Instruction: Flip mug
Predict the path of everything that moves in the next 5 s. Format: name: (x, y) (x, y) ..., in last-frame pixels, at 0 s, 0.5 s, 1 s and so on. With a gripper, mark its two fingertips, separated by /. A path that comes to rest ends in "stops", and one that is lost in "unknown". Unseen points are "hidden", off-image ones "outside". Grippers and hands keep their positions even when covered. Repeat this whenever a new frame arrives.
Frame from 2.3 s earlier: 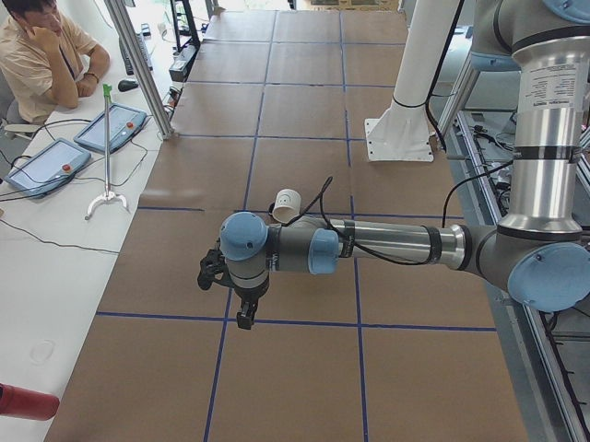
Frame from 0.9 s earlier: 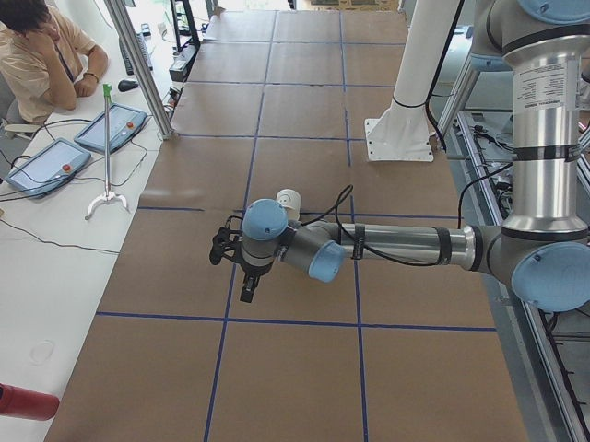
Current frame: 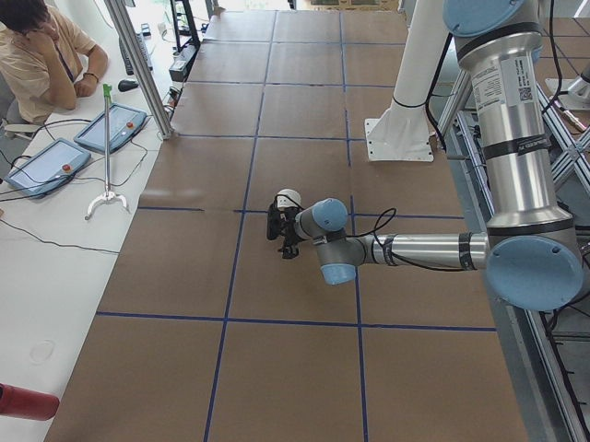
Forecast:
white mug with black handle: (286, 205) (286, 205) (286, 205) (286, 204) (286, 202) (283, 190) (276, 168) (271, 147) (273, 138) (276, 129) (280, 124)
robot gripper: (287, 257)/(287, 241) (285, 238)/(285, 223) (284, 220)/(284, 204) (285, 211)/(285, 198) (286, 206)/(286, 196) (284, 195)/(284, 185) (276, 172)/(276, 164) (270, 151)/(270, 145) (273, 138)/(273, 133) (275, 126)/(276, 121) (279, 118)/(280, 113)

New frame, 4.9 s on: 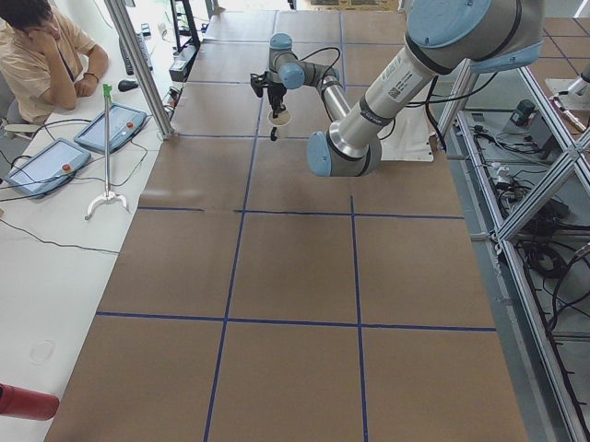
white mug with black handle: (278, 122) (284, 128) (288, 132) stops
robot gripper: (277, 117)/(277, 112) (284, 121)/(285, 115) (283, 129)/(284, 122) (261, 147)/(262, 141) (251, 200)/(252, 194) (242, 259)/(244, 252) (233, 319)/(236, 310) (234, 320)/(237, 312) stops

